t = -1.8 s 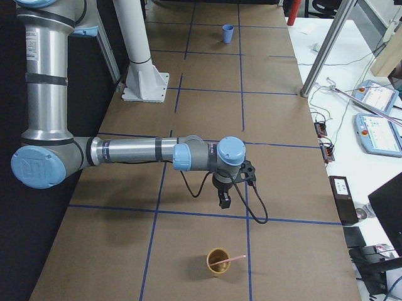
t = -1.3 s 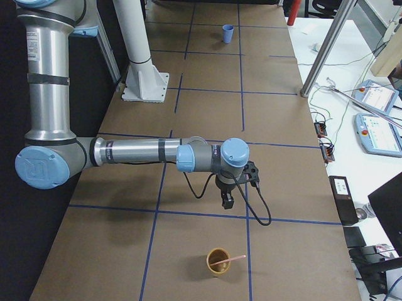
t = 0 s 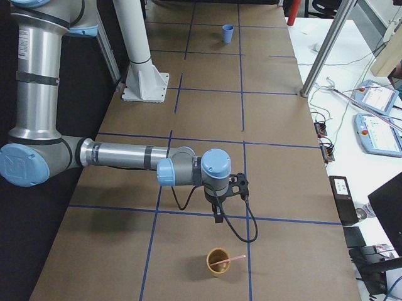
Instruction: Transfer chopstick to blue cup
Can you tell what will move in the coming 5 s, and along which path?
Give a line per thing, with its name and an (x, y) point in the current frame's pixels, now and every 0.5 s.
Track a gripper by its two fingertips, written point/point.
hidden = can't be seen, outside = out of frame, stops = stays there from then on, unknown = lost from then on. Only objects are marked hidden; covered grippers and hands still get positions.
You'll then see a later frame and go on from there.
blue cup: (227, 34) (227, 34) (227, 34) (227, 34) (227, 34) (228, 42) (229, 52) (229, 62) (227, 73) (224, 81) (222, 83)
robot's left gripper: outside (225, 1)/(223, 5) (225, 14)/(224, 19) (228, 21)/(228, 26) (229, 24)/(229, 30) (228, 31)/(228, 34) (234, 37)/(234, 37) (227, 63)/(227, 64) (225, 77)/(225, 77) (224, 78)/(224, 78) (221, 73)/(221, 76)

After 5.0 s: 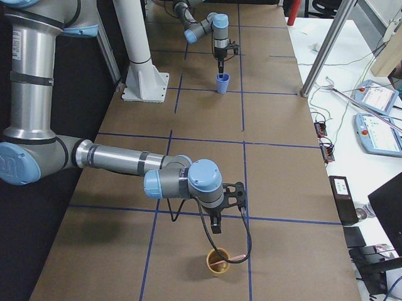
pink chopstick: (227, 260) (227, 260) (227, 260) (227, 260) (227, 260) (234, 247) (242, 231) (245, 210) (240, 106) (236, 80) (232, 60)
robot's left gripper: (221, 73)/(221, 76) (220, 59)/(220, 64) (220, 59)/(220, 64) (220, 58)/(220, 63) (220, 57)/(220, 62) (220, 57)/(220, 61) (219, 55)/(219, 59) (219, 53)/(219, 58) (222, 49)/(223, 53) stops
robot's right gripper: (217, 203)/(219, 227) (227, 219)/(228, 244) (240, 242)/(235, 268) (241, 248)/(237, 269) (238, 253)/(235, 269) (241, 249)/(241, 252) (250, 229)/(250, 232) (249, 177)/(249, 180) (251, 96)/(252, 98) (245, 55)/(246, 57) (236, 44)/(237, 46)

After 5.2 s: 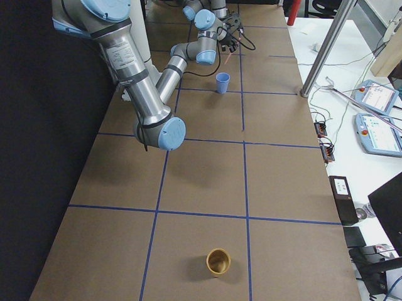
pink chopstick: (231, 53) (228, 60) (226, 67) (225, 72) (225, 74) (226, 77) stops
robot's left gripper: (224, 49)/(224, 53) (224, 49)/(224, 53) (224, 49)/(224, 54) (223, 49)/(224, 54) (222, 42)/(221, 48) (225, 23)/(222, 30) outside/(225, 4) outside/(223, 0) outside outside outside
robot's right gripper: (236, 45)/(236, 46) (231, 53)/(232, 54) (227, 62)/(227, 64) (224, 63)/(226, 69) (222, 71)/(225, 83) (237, 116)/(242, 131) (237, 168)/(244, 188) (224, 187)/(228, 209) (217, 194)/(220, 216) (214, 194)/(218, 217) (214, 195)/(217, 217)

